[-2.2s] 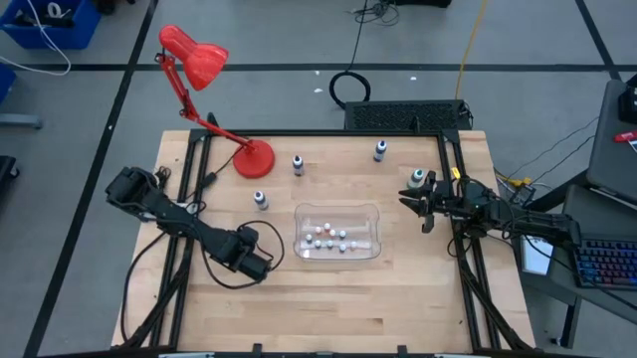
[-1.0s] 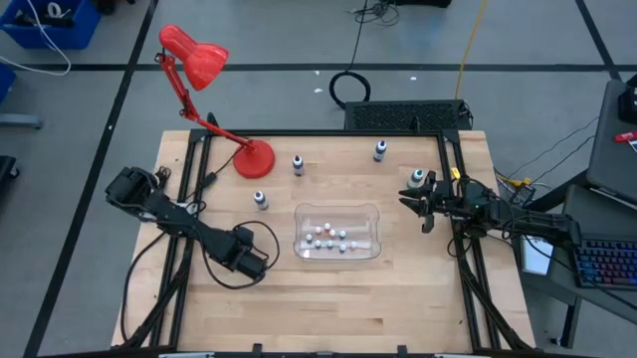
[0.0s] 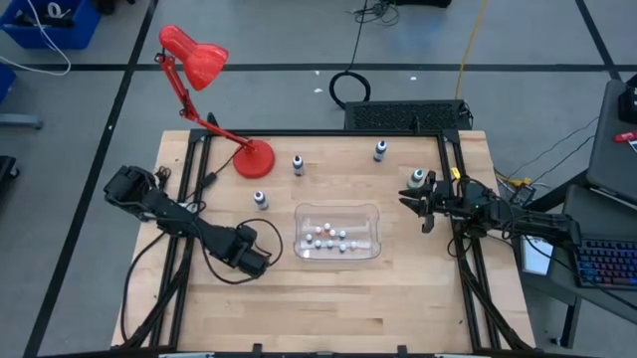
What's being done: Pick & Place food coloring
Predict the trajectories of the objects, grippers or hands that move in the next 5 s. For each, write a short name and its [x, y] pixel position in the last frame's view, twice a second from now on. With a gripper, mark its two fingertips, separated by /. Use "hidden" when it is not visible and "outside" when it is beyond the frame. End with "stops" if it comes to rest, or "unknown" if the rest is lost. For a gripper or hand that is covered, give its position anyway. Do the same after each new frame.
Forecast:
robot's left gripper: [235, 256]/[245, 262] [235, 255]/[244, 262] [236, 254]/[245, 260] [232, 253]/[241, 260] [235, 254]/[240, 258] [246, 251]/[248, 254] [288, 217]/[290, 221] [313, 211]/[314, 215] [312, 219]/[313, 222] [307, 224]/[307, 227] [311, 228]/[312, 231]

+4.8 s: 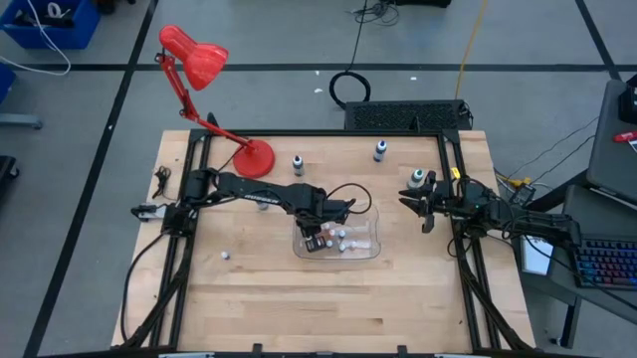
robot's left gripper: [309, 225]/[310, 228] [311, 228]/[312, 231] [310, 223]/[312, 230] [300, 206]/[303, 212] [238, 246]/[245, 253] [218, 249]/[232, 256] [217, 249]/[231, 256] [218, 249]/[231, 255] [218, 251]/[231, 258] [220, 252]/[229, 256] [223, 253]/[227, 255]

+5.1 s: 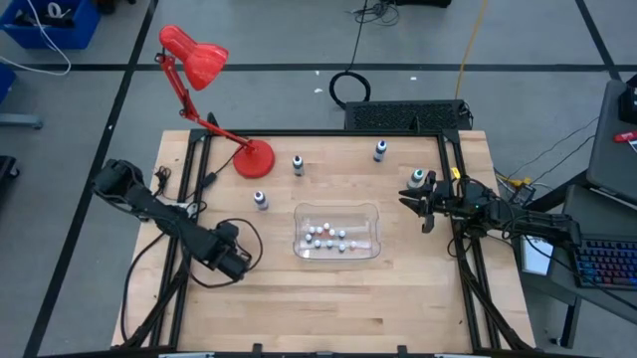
robot's left gripper: [224, 252]/[227, 254] [280, 235]/[281, 238] [321, 214]/[322, 218] [324, 229]/[324, 233] [321, 232]/[321, 236] [327, 222]/[328, 225] [334, 210]/[334, 213] [335, 219]/[335, 222] stops

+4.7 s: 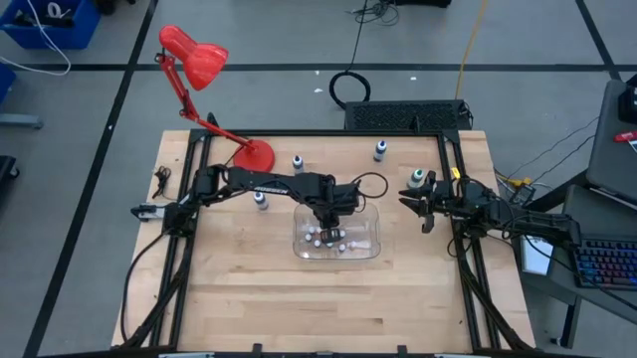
robot's left gripper: [334, 220]/[334, 223] [330, 222]/[330, 226] [331, 220]/[333, 227] [347, 204]/[349, 213] [294, 199]/[297, 210] [247, 205]/[246, 215] [239, 222]/[236, 232] stops
robot's right gripper: [398, 199]/[399, 194] [398, 199]/[399, 194] [398, 199]/[399, 194] [398, 199]/[399, 194] [398, 199]/[399, 194] [398, 199]/[399, 194] [398, 199]/[399, 194] [405, 186]/[405, 182] [418, 172]/[417, 169] [415, 164]/[421, 158] [412, 171]/[426, 162]

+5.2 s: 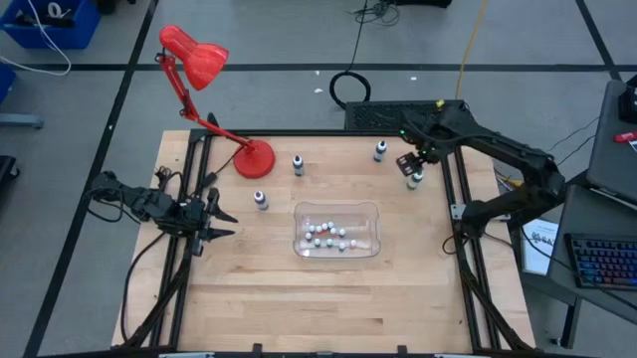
green food coloring bottle: [415, 180] [415, 180] [415, 180] [415, 180] [415, 180] [415, 179] hidden [357, 175] hidden hidden hidden
robot's right gripper: [418, 164]/[432, 155] [418, 176]/[432, 170] [412, 173]/[426, 168] [409, 176]/[423, 170] [411, 175]/[421, 171] [414, 173]/[421, 171] [410, 172]/[416, 170] [378, 163]/[383, 159] [355, 205]/[358, 199] [346, 218]/[348, 211] [345, 217]/[347, 210]

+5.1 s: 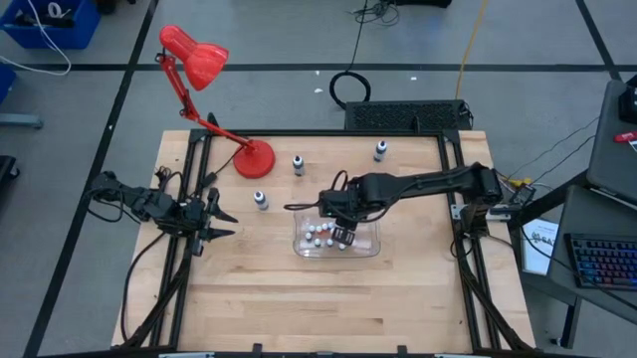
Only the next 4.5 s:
robot's right gripper: [345, 216]/[347, 209] [347, 211]/[350, 205] [350, 220]/[353, 213] [349, 221]/[352, 214] [351, 208]/[360, 193] [382, 145]/[395, 137] [377, 143]/[389, 135] [375, 149]/[387, 140] stops

